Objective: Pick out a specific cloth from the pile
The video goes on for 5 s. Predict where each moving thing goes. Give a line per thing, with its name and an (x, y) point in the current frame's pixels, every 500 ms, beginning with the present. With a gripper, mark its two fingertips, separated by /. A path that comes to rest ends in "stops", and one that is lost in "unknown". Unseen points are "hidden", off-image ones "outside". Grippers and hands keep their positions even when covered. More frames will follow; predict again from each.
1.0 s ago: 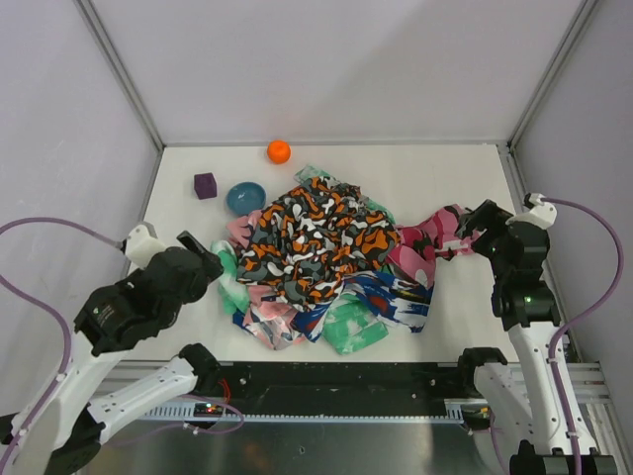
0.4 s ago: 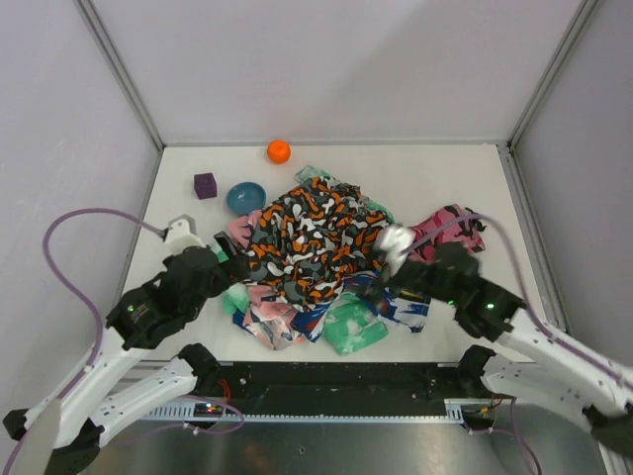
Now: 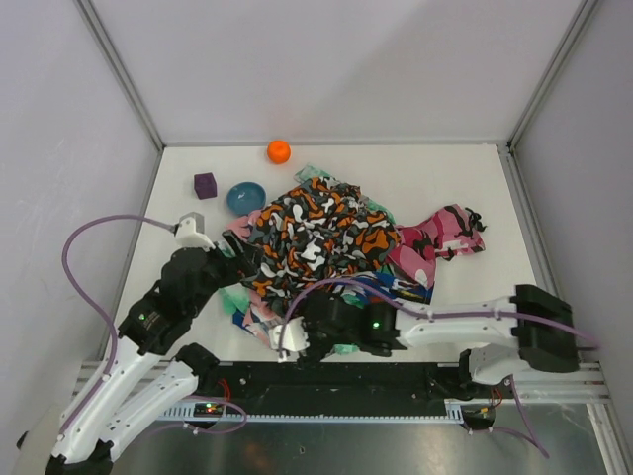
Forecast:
black cloth: hidden hidden (307, 287) (311, 262) (316, 250) (321, 244) (321, 241) (324, 236) (369, 237) (332, 197) (271, 196)
orange and black camouflage cloth: (315, 240) (316, 233) (327, 216) (396, 185) (424, 181) (434, 183) (437, 183) (439, 185) hidden hidden hidden
light pink patterned cloth: (265, 285) (260, 268) (261, 250) (315, 186) (344, 169) (361, 162) (366, 162) (371, 161) (414, 159) (473, 166) (487, 168)
green tie-dye cloth: (316, 282) (313, 274) (297, 282) (337, 250) (353, 243) (360, 242) (363, 241) (372, 245) (404, 257) (445, 245) (439, 243)
blue, white and red patterned cloth: (358, 299) (355, 294) (343, 291) (341, 275) (356, 270) (369, 268) (371, 267) (368, 267) (392, 261) (419, 238) (422, 234)
magenta camouflage cloth: (431, 244) (431, 244) (433, 244) (418, 232) (408, 219) (397, 209) (397, 208) (401, 206) (447, 209) (465, 200) (468, 198)
left gripper: (229, 232)/(259, 255) (216, 240)/(252, 261) (203, 248)/(244, 261) (218, 247)/(260, 265) (281, 252)/(307, 277) (351, 263)/(359, 291) (364, 267)/(363, 286) (371, 254)/(364, 275) (382, 181)/(388, 193) (319, 84)/(326, 91) (261, 56)/(269, 65)
right gripper: (293, 309)/(305, 313) (275, 298)/(287, 297) (290, 265)/(298, 268) (367, 197)/(372, 204) (399, 191)/(404, 198) (413, 197)/(417, 205) (417, 200)/(421, 207) (419, 202)/(423, 209) (461, 215)/(464, 223) (500, 229)/(503, 237) (506, 232)/(509, 239)

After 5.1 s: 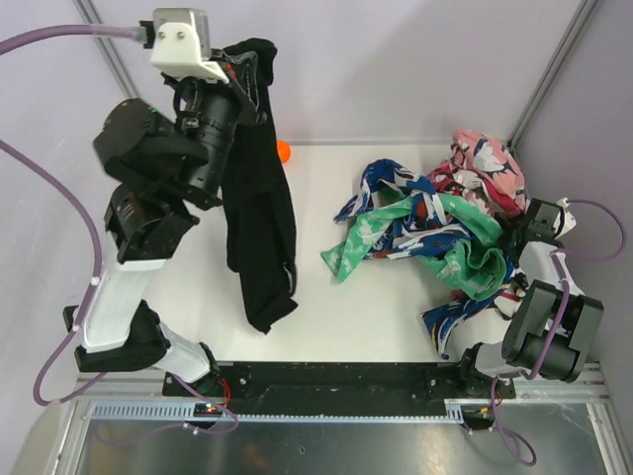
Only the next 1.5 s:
black cloth: (259, 198) (261, 267) (261, 275) (261, 278)
light pink patterned cloth: (488, 168) (484, 164) (478, 161) (475, 160)
blue, white and red patterned cloth: (421, 234) (413, 234) (407, 232) (404, 231)
magenta camouflage cloth: (469, 198) (461, 196) (454, 191) (451, 189)
left gripper: (251, 54)/(259, 63) (251, 187)/(269, 197) (256, 212)/(278, 234) (253, 211)/(278, 240)
right gripper: (506, 232)/(509, 239) (497, 222)/(499, 234) (475, 208)/(477, 226) (460, 204)/(463, 224)

